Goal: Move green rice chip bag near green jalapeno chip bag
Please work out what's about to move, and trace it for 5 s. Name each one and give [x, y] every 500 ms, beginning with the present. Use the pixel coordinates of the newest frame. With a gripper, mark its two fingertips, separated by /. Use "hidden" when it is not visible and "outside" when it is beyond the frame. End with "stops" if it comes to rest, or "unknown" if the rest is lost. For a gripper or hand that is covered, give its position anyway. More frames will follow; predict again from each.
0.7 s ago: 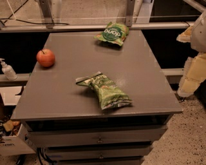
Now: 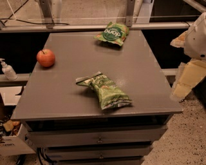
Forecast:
green jalapeno chip bag: [106, 91] [106, 91] [106, 91] [106, 91] [106, 88] [108, 85] [117, 82] [128, 77] [131, 72] [130, 67] [133, 56]
robot gripper with yellow fingers: [174, 99]/[171, 44] [149, 104]/[150, 51] [124, 109]/[129, 59] [106, 113]/[114, 65] [104, 108]/[111, 74] [107, 99]/[111, 81] [121, 92]/[123, 80] [135, 83]/[137, 75] [138, 78]/[140, 70] [137, 72]/[138, 64] [139, 60]/[141, 53]

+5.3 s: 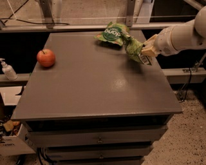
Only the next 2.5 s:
green jalapeno chip bag: [136, 49] [133, 46] [132, 44] stops
robot gripper with yellow fingers: [141, 52]/[143, 45] [138, 48]/[139, 41] [135, 48]/[137, 40] [133, 50]/[135, 39] [131, 53]/[134, 38] [131, 59]/[140, 28]

